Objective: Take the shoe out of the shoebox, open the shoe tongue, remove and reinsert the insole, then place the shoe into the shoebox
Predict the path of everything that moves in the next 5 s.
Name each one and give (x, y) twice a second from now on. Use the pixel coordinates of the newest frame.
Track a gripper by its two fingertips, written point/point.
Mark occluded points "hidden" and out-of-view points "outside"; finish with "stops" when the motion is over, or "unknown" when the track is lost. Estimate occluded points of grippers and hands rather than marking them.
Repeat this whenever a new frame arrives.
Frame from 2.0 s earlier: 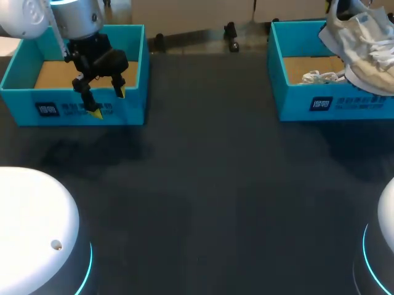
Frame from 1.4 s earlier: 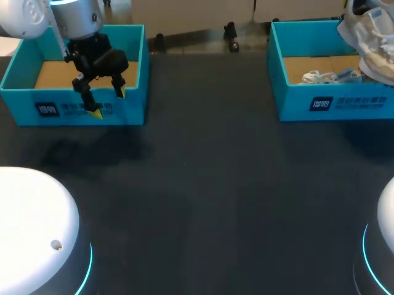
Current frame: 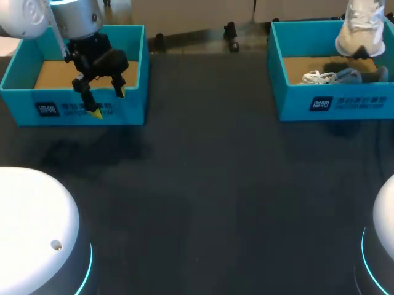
white sneaker: (363, 18) (357, 18) (357, 17) (353, 19) (349, 21) (345, 23) (343, 28) (342, 33) (341, 38) stops
robot's right gripper: outside outside (383, 2)/outside (392, 8)/outside (391, 7)/outside (391, 18)/outside (389, 20)/outside (387, 28)/(393, 26) (386, 33)/(391, 31) stops

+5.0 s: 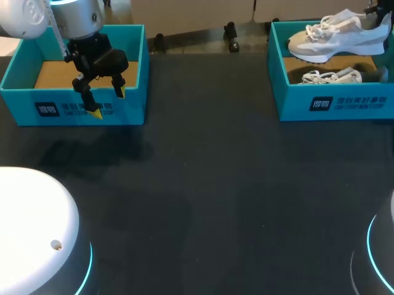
white sneaker: (342, 37) (340, 40) (339, 43) (336, 46) (334, 48) (334, 49) (334, 51) (333, 55) (333, 58) stops
robot's right gripper: (385, 32)/(390, 30) (384, 35)/(389, 33) (384, 40)/(389, 38) (379, 42)/(385, 40) (377, 47)/(382, 46) (377, 47)/(382, 45) (376, 48)/(381, 46) (376, 52)/(381, 51) (374, 55)/(379, 54) (374, 57)/(378, 56) (373, 59)/(378, 57)

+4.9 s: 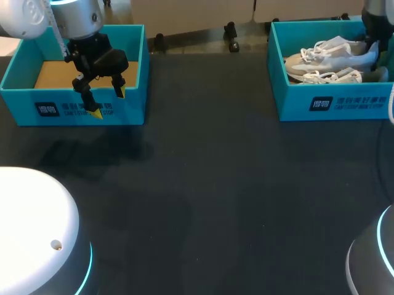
robot's right gripper: (373, 59)/(378, 57) (372, 58)/(377, 57) (372, 56)/(376, 55) (369, 57)/(374, 56) (368, 59)/(373, 57) (365, 59)/(372, 58) (360, 57)/(379, 52) (355, 48)/(382, 43) (351, 37)/(379, 34) (347, 35)/(376, 33) (345, 39)/(375, 40)

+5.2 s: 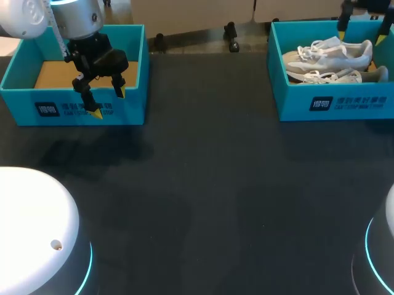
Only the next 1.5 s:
robot's left gripper: (119, 98)/(100, 117) (101, 77)/(93, 98) (81, 68)/(89, 88) (56, 64)/(79, 79)
robot's right gripper: (342, 41)/(373, 44) (334, 61)/(366, 65) (334, 67)/(366, 71) (334, 68)/(366, 73)

